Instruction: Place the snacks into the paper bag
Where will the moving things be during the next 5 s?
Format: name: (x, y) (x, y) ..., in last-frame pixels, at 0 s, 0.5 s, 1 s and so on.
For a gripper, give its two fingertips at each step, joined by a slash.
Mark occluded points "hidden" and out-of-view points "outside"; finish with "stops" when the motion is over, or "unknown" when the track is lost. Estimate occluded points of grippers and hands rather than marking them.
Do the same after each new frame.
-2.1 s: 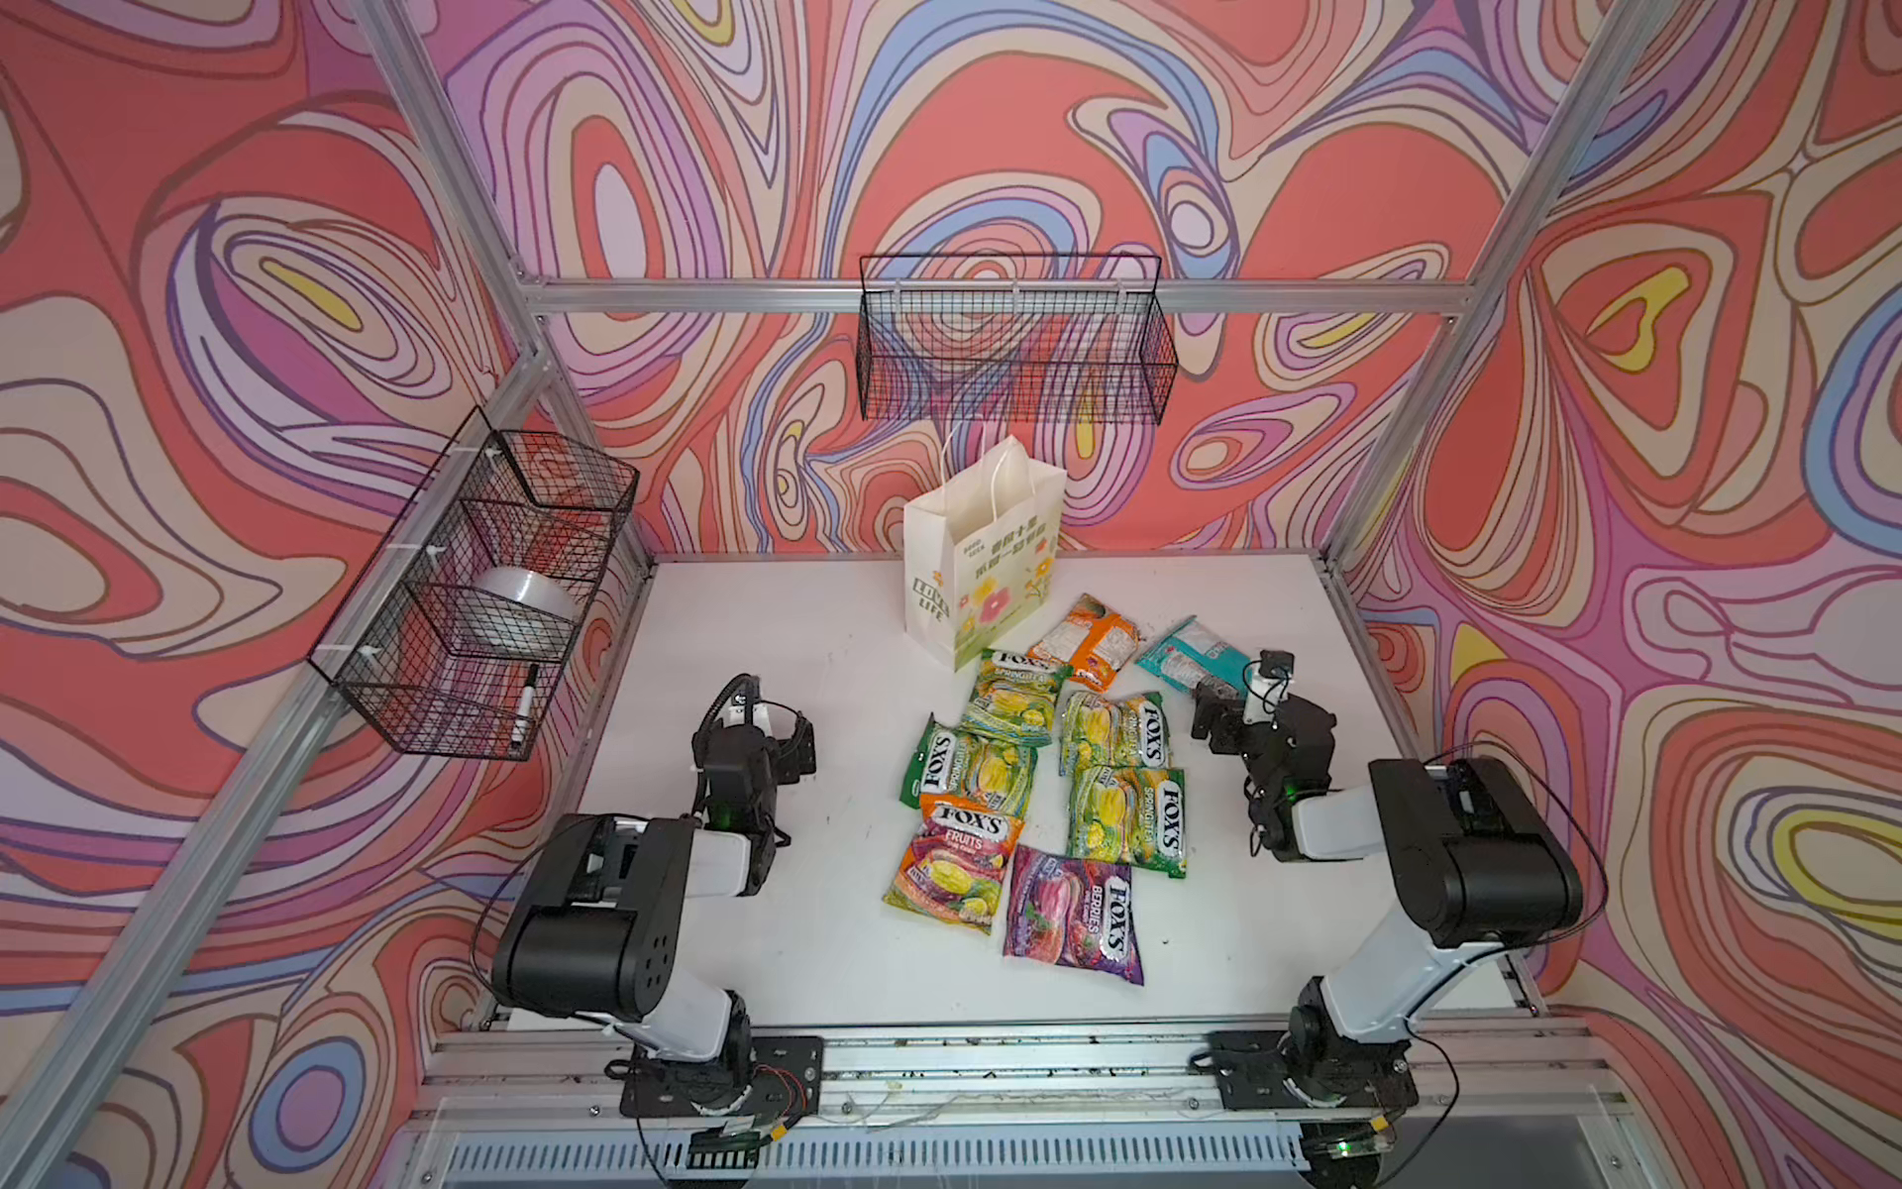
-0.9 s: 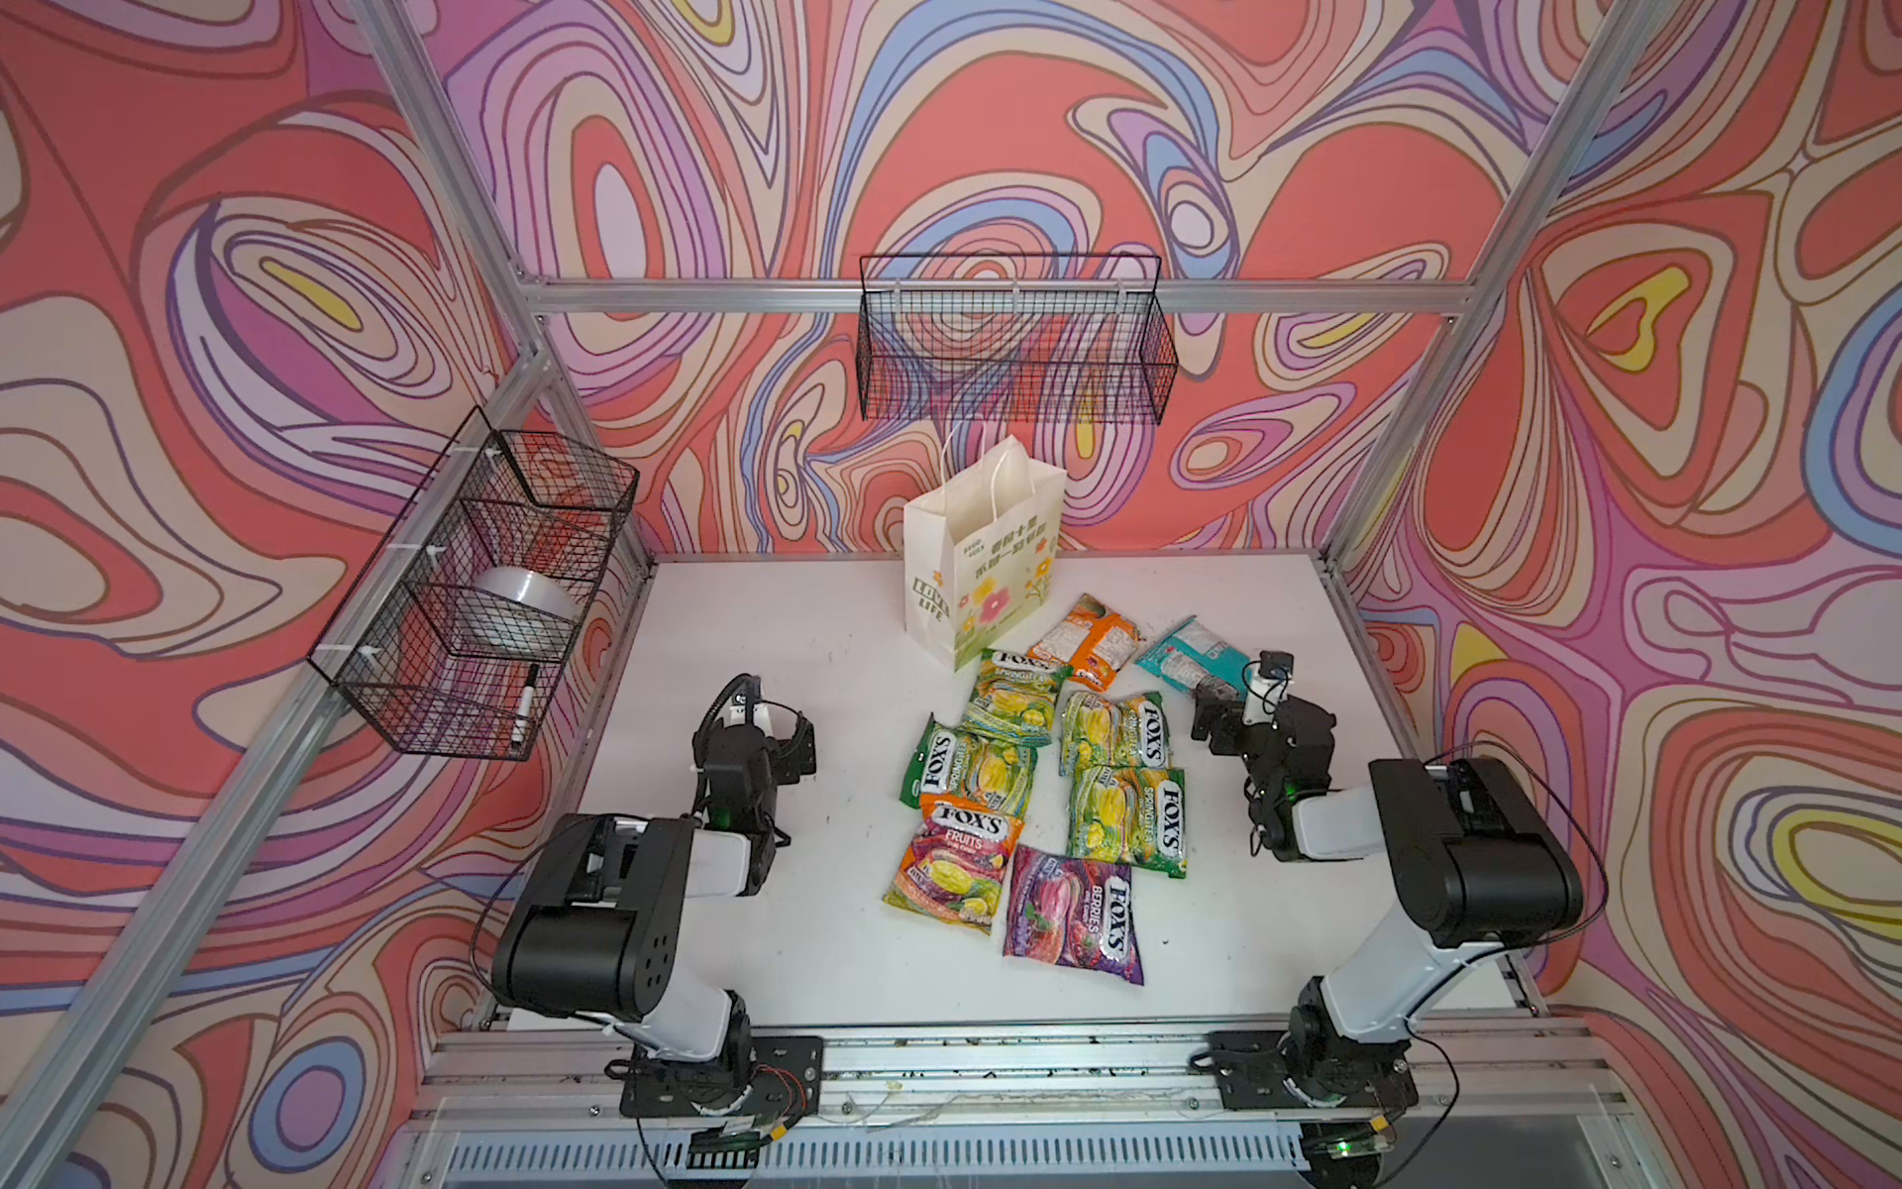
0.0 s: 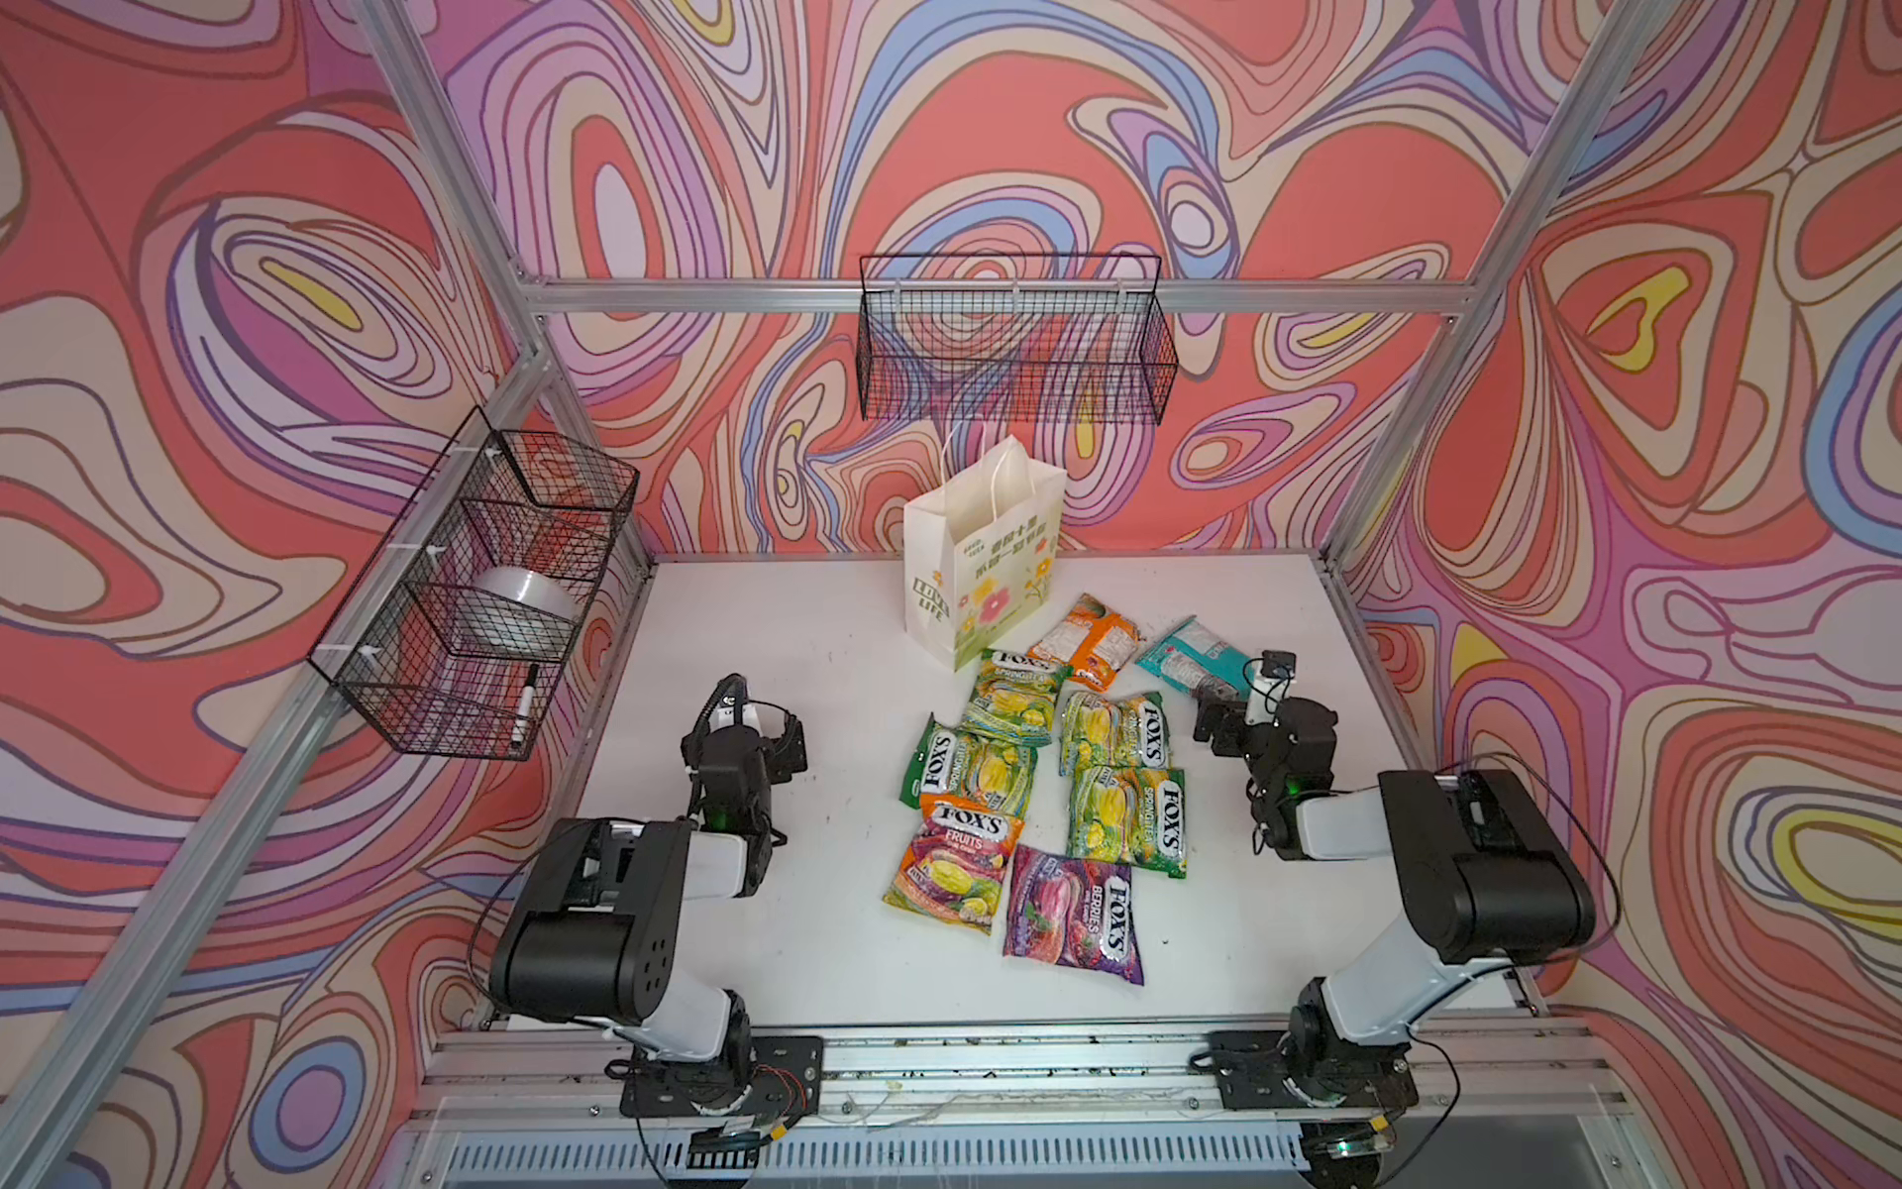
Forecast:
white printed paper bag: (984, 553) (984, 553) (984, 553) (984, 553) (984, 553) (984, 553) (982, 556) (956, 567) (874, 636) (831, 692) (822, 697)
robot's left gripper: (713, 724)/(786, 715) (684, 683)/(763, 650) (740, 684)/(822, 665) (865, 598)/(936, 582) (900, 552)/(958, 524) (904, 545)/(947, 524) (918, 532)/(934, 524) (914, 533)/(915, 532) (804, 545)/(805, 544) (751, 632)/(752, 632) (746, 710)/(770, 677)
robot's right gripper: (1201, 690)/(1266, 694) (1233, 574)/(1290, 607) (1215, 581)/(1259, 616) (1224, 595)/(1267, 623) (1227, 613)/(1273, 640) (1222, 627)/(1266, 652) (1221, 628)/(1265, 654) (1225, 629)/(1268, 654) (1201, 643)/(1245, 669) (1151, 659)/(1197, 680) (1133, 662)/(1181, 682)

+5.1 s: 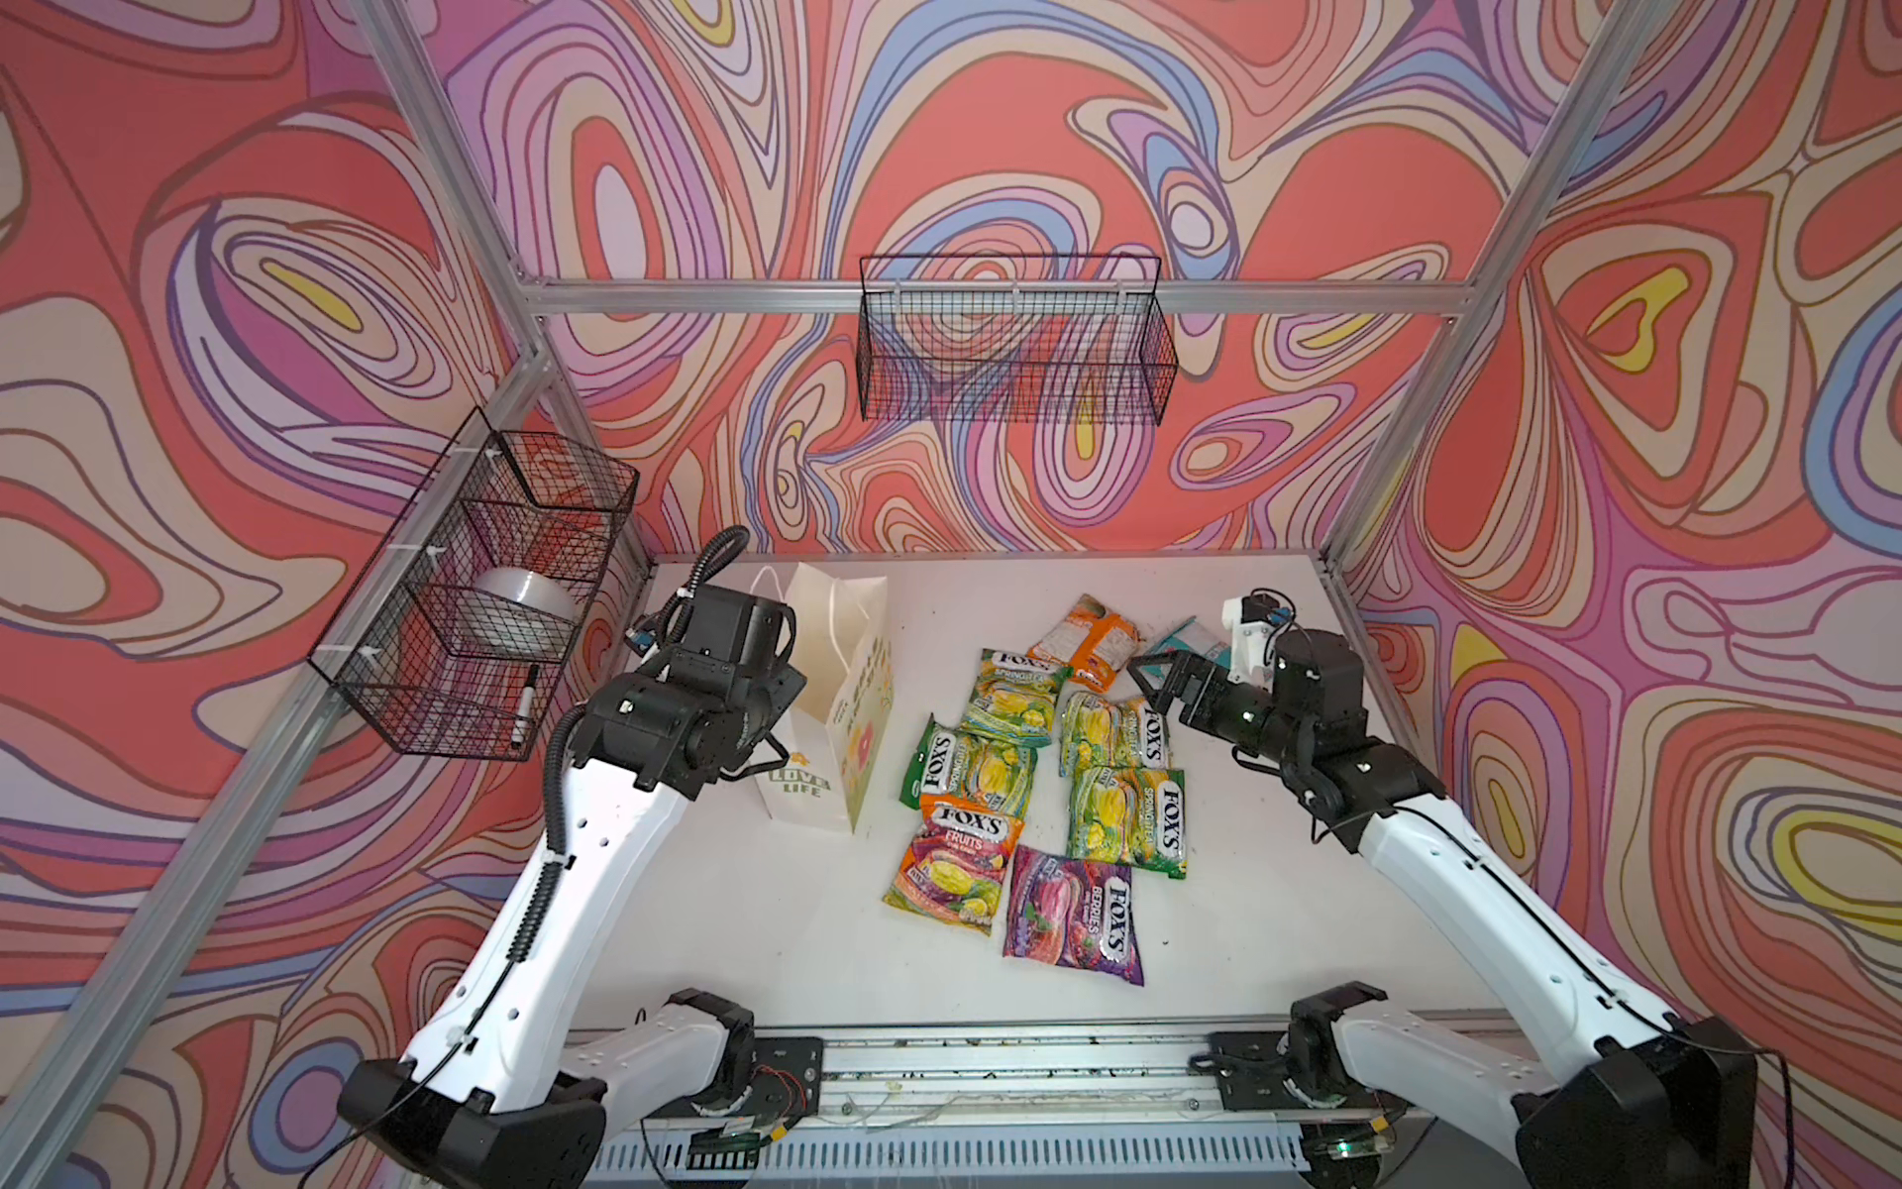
white printed paper bag: (820, 699) (819, 696) (818, 693) (825, 689) (831, 687) (833, 687) (837, 688) (842, 690) (849, 690) stops
green and yellow Fox's candy packet: (1129, 817) (1129, 817) (1129, 817) (1129, 817) (1129, 817) (1129, 817) (1123, 816) (1104, 793) (1069, 683) (1033, 573) (881, 534)
robot's left gripper: (744, 716)/(778, 672) (718, 686)/(810, 664) (748, 656)/(816, 659) (766, 657)/(785, 657) (774, 656)/(776, 656) (782, 662)/(783, 661) (776, 673)/(777, 673) (791, 674)/(792, 674) (801, 674)/(802, 673) stops
robot's right gripper: (1130, 663)/(1178, 683) (1133, 661)/(1186, 678) (1167, 730)/(1225, 744) (1159, 751)/(1219, 771) (1153, 755)/(1216, 778) (1141, 805)/(1203, 833) (1124, 801)/(1178, 826) (1133, 806)/(1140, 809) (1144, 752)/(1145, 752) (1131, 594)/(1132, 594) (901, 512)/(903, 512)

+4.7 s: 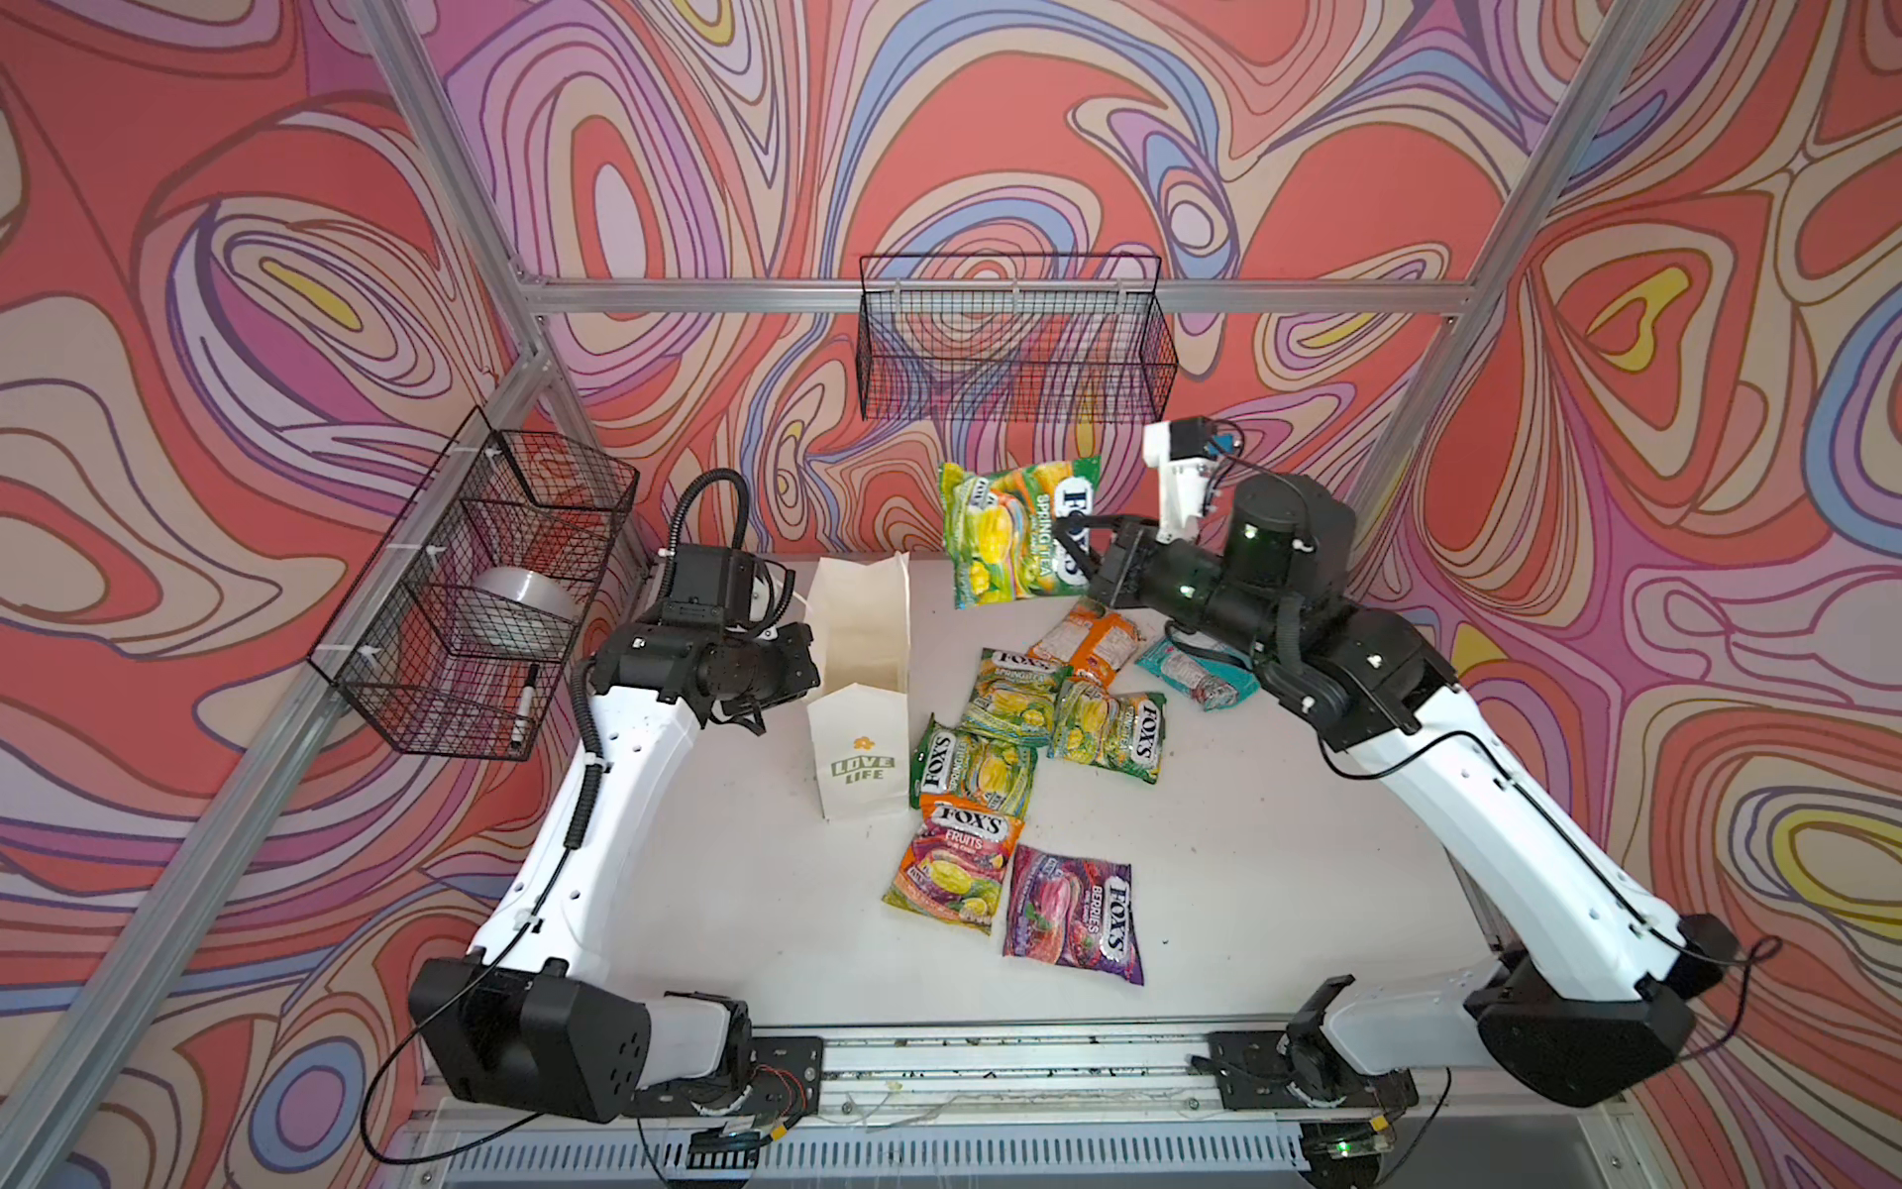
green and yellow Fox's candy packet: (1019, 529) (841, 545) (863, 593) (855, 627) hidden hidden hidden hidden hidden hidden hidden
robot's right gripper: (1058, 525)/(1059, 526) (864, 551)/(865, 550) (890, 577)/(892, 577) (882, 611)/(884, 610) (845, 616)/(883, 609) (827, 617)/(902, 590) (982, 642)/(1068, 616) (1098, 681)/(1169, 691) (1212, 676)/(1257, 726) (1225, 653)/(1261, 705) (1212, 648)/(1241, 692)

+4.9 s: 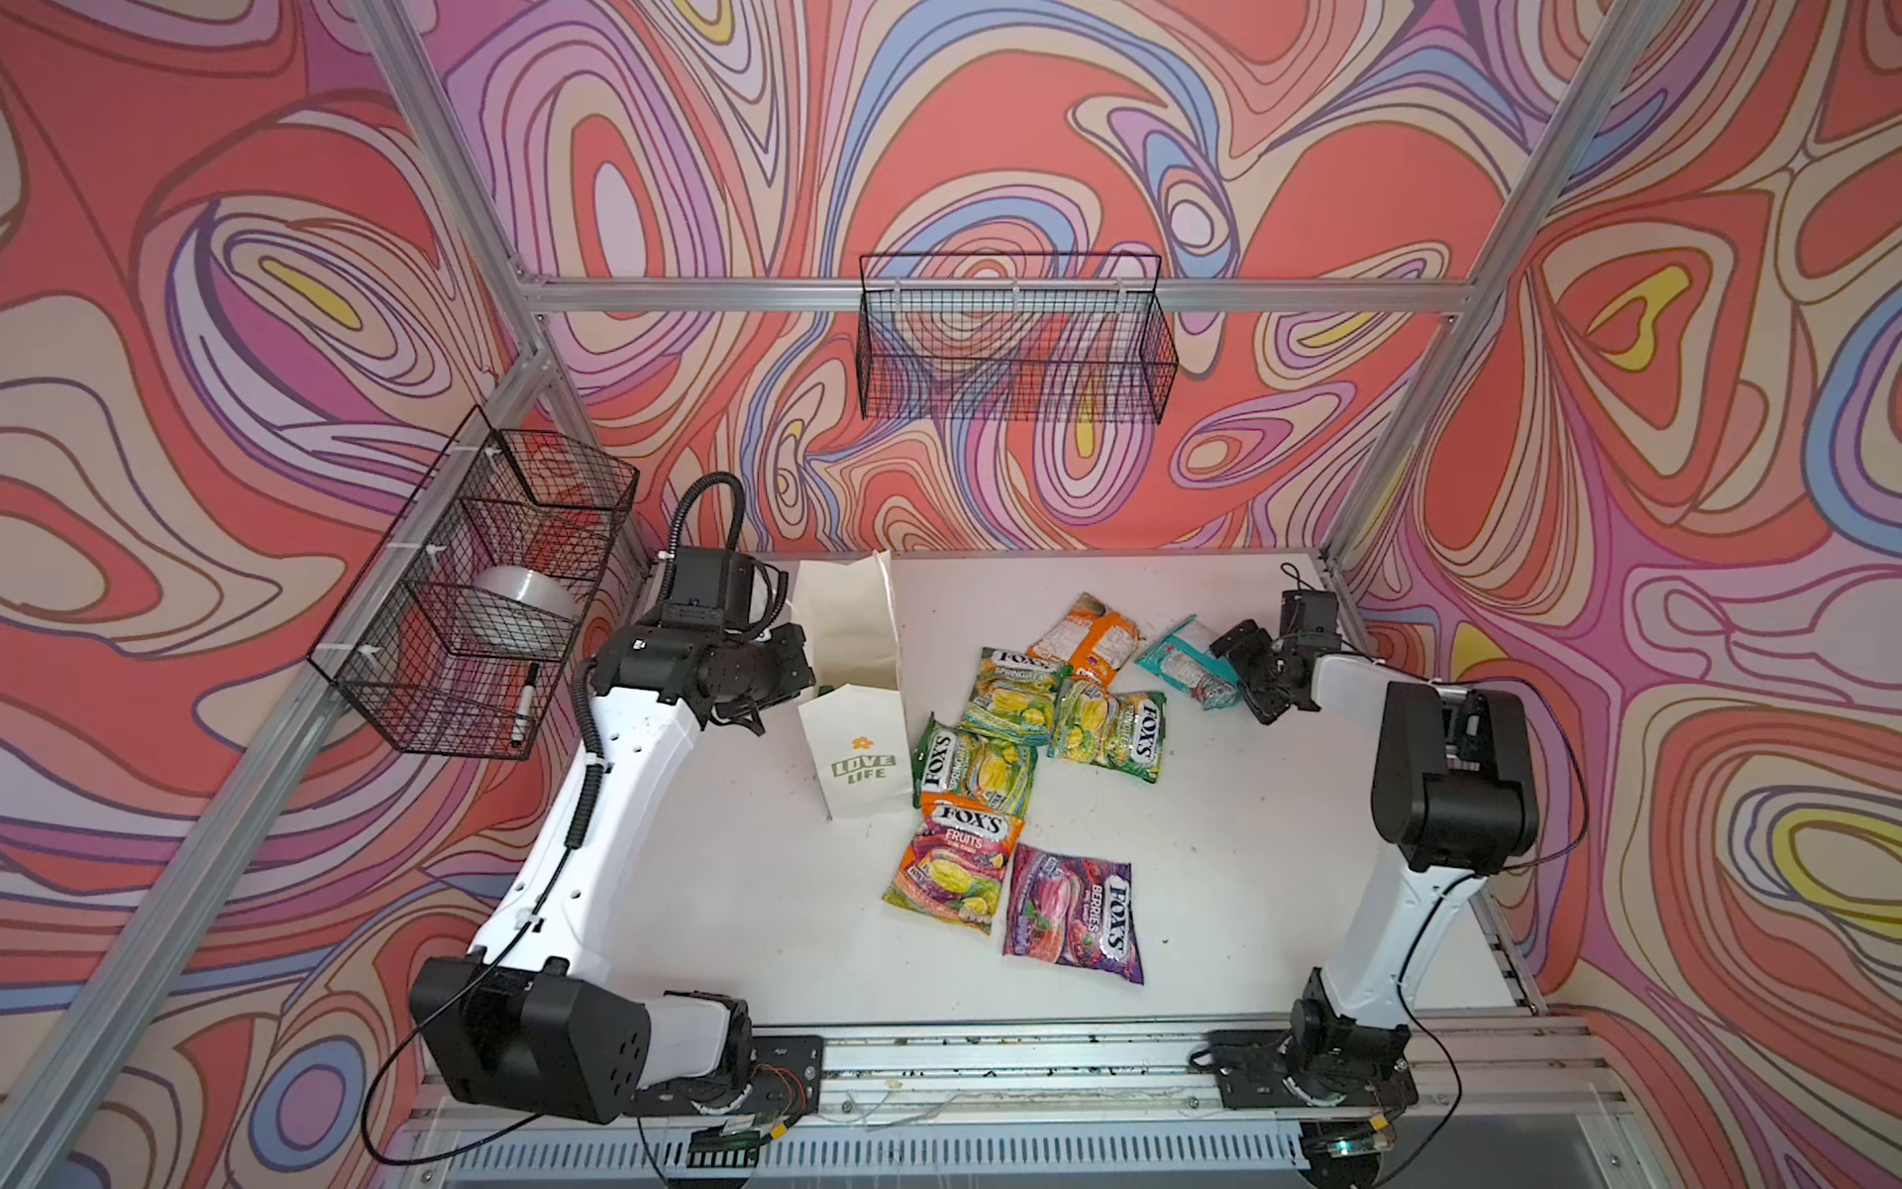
teal snack packet: (1198, 663) (1193, 665) (1187, 660) (1179, 629) (1171, 598) (1100, 551) (961, 531) (866, 567) (860, 609) (861, 631) (859, 636)
robot's right gripper: (1214, 647)/(1245, 694) (1217, 667)/(1230, 687) (1230, 671)/(1232, 672) (1266, 634)/(1267, 635) (1226, 610)/(1227, 611) (1148, 548)/(1150, 549) (982, 499)/(983, 499) (900, 550)/(902, 550) (889, 592)/(890, 592) (881, 614)/(883, 613) (862, 609)/(885, 605)

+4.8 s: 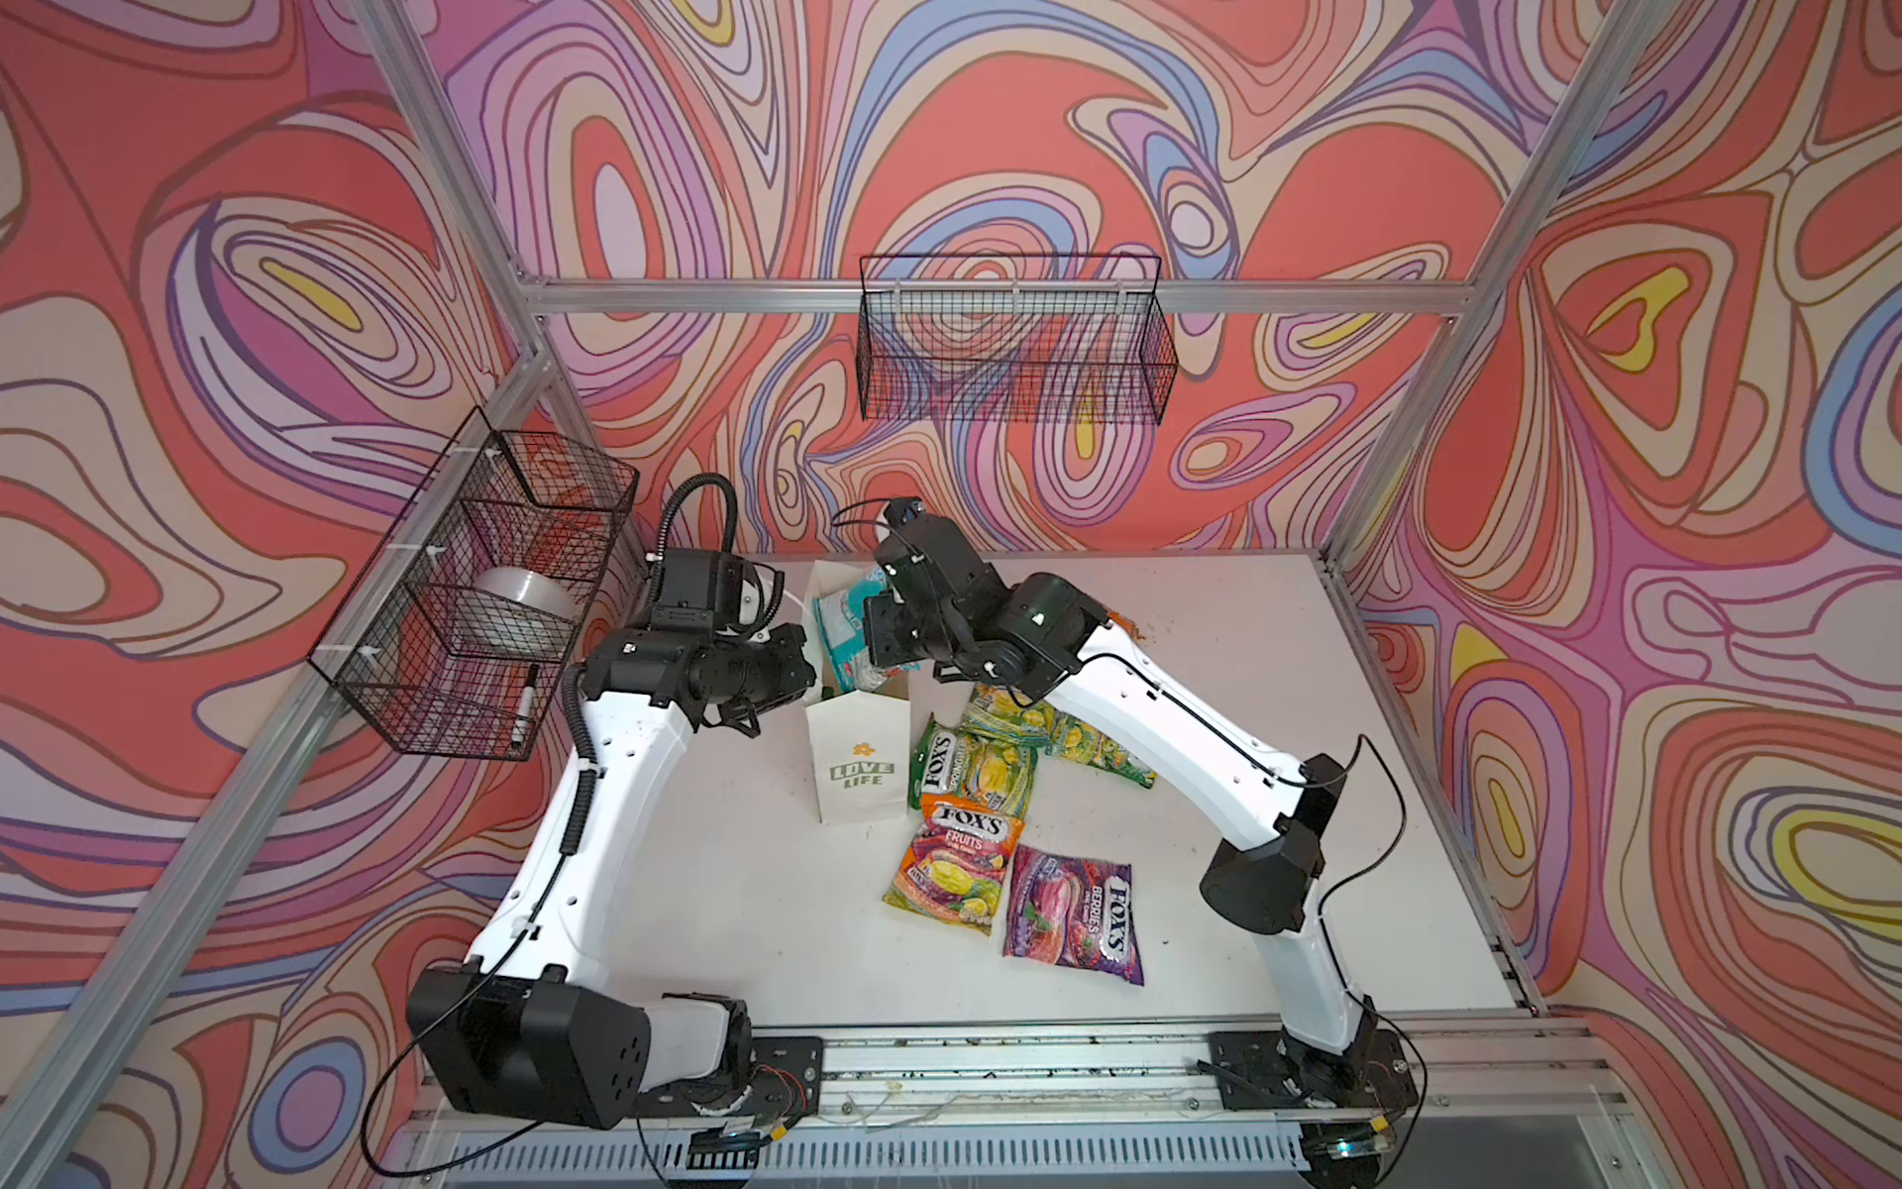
teal snack packet: (859, 636) hidden hidden (859, 704) stops
robot's right gripper: (877, 615)/(883, 614) (841, 613)/(877, 607) (808, 625)/(885, 595) (940, 638)/(1020, 606) (1050, 753)/(1129, 744) (1084, 888)/(1154, 904) (1072, 908)/(1140, 928) (1063, 920)/(1133, 931) (1067, 915)/(1111, 922) (1073, 910)/(1091, 913) (1085, 891)/(1099, 894)

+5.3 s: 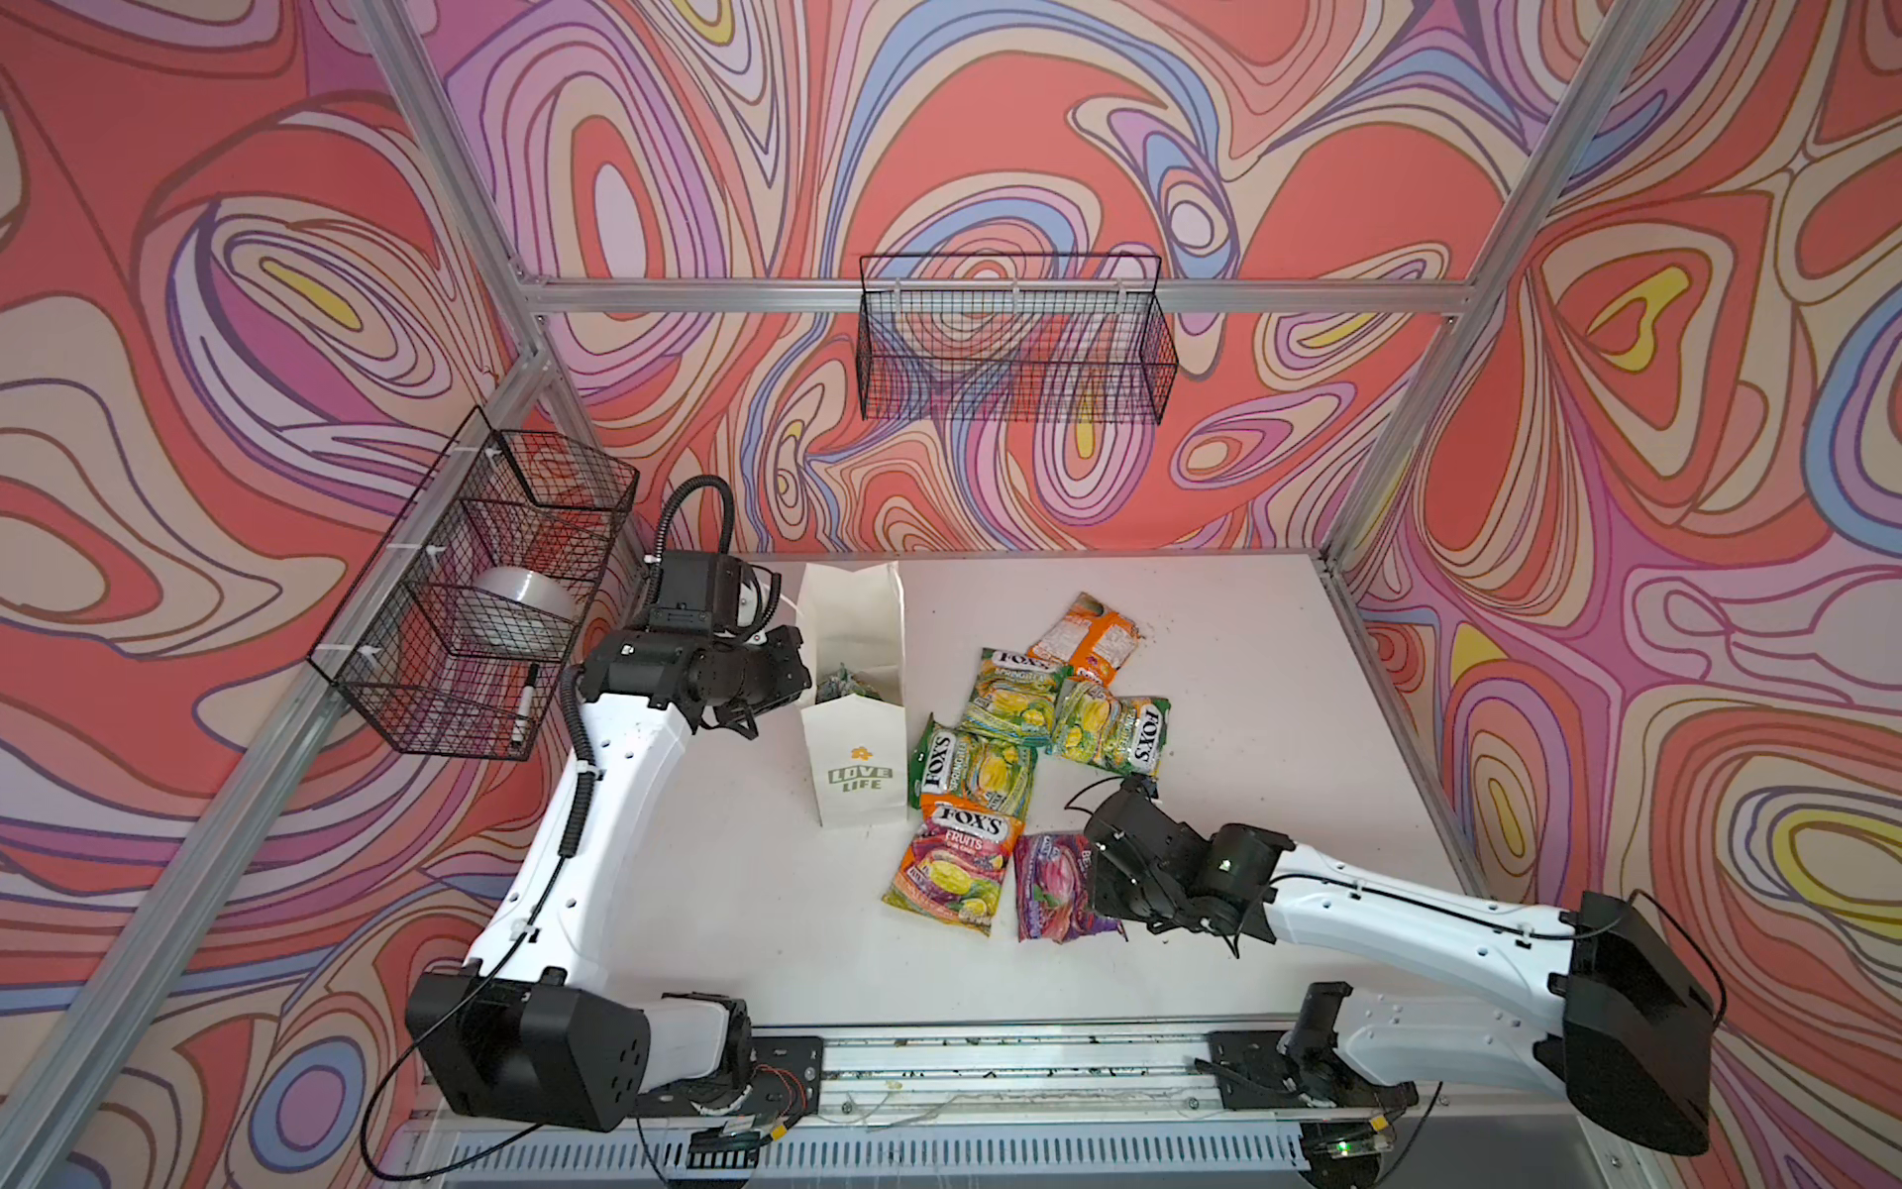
purple Fox's candy packet: (1070, 886) (1068, 816) (1056, 740) (1005, 658) (921, 621) (858, 603) (863, 632) (864, 665) (873, 680) stops
robot's right gripper: (1093, 884)/(1103, 885) (1090, 813)/(1095, 814) (1086, 735)/(1090, 735) (1041, 626)/(1045, 626) (928, 536)/(932, 535) (886, 591)/(889, 590) (885, 612)/(888, 611) (872, 631)/(891, 623) (827, 636)/(870, 617) (859, 603)/(932, 572) (969, 633)/(1057, 602)

